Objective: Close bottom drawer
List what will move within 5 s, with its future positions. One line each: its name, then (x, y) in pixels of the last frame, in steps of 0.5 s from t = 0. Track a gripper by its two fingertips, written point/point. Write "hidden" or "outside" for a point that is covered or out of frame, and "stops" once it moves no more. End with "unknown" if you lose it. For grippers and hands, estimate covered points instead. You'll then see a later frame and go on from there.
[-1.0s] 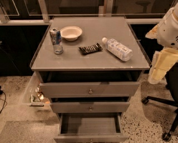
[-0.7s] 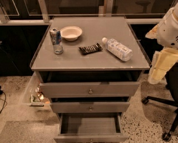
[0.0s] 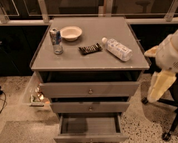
robot gripper with yellow fingers: (144, 54)/(151, 100) (140, 79)/(147, 124) (135, 100)/(142, 142) (133, 103)/(138, 142) (125, 114)/(127, 142) (116, 130)/(117, 140) (113, 137)/(113, 140) (113, 137)/(113, 140) (112, 138)/(113, 141) (113, 136)/(113, 139) (113, 135)/(113, 137)

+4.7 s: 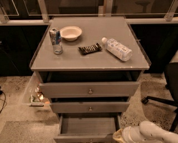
gray wooden drawer with metal knob: (91, 127) (91, 127) (91, 127) (91, 127) (91, 127) (91, 127) (91, 126) (91, 123) (91, 120) (90, 117) (90, 115)
robot gripper with yellow fingers: (113, 135)/(113, 138) (113, 134)/(113, 137) (110, 136)/(111, 139) (108, 139)/(108, 142) (107, 140)/(107, 142) (107, 141)/(107, 142) (107, 139)/(107, 142) (108, 133)/(106, 142) (106, 129)/(105, 136) (105, 126)/(104, 129) (105, 123)/(104, 133)

